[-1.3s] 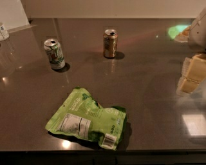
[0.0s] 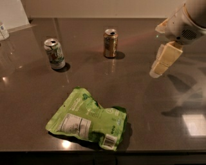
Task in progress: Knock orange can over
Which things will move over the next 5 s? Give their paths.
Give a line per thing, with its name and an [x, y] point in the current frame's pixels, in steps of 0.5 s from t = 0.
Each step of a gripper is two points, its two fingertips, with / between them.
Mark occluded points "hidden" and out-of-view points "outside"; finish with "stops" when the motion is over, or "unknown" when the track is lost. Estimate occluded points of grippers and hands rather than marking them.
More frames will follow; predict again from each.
orange can: [110, 44] [110, 44] [110, 44] [110, 44] [110, 44] [110, 44] [110, 43] [112, 42] [116, 42] [122, 44] [125, 50]
robot gripper: [153, 76]/[156, 30] [138, 64]/[145, 25] [126, 55]/[136, 24] [118, 52]/[129, 24] [111, 51]/[122, 25] [108, 49]/[116, 29] [107, 46]/[111, 34] [108, 44]/[113, 33] [113, 45]/[117, 33] [119, 48]/[122, 35] [124, 55]/[123, 42]

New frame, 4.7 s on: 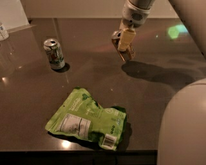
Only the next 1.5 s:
orange can: [123, 46] [125, 52] [126, 57] [127, 60]
robot gripper: [121, 50]/[123, 37] [125, 58]/[123, 44] [127, 63]/[123, 49] [128, 66]/[123, 53]

